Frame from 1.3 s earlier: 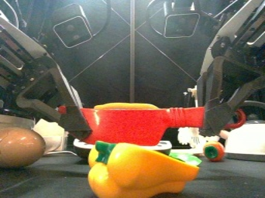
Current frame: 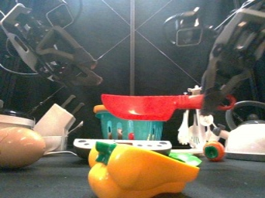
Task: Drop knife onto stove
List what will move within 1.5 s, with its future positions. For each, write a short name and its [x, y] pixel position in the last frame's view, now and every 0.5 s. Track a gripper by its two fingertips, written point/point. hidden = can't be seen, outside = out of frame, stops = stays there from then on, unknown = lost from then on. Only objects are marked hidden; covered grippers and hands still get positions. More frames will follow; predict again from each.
red toy frying pan: [152, 106] [142, 121] [139, 126] [137, 129]
left gripper: [96, 64]/[101, 81] [92, 63]/[99, 78] [90, 67]/[96, 82] [89, 69]/[95, 84]
right gripper: [206, 115]/[203, 112] [179, 129]/[177, 126] [175, 132]/[173, 130] [172, 135]/[171, 132]

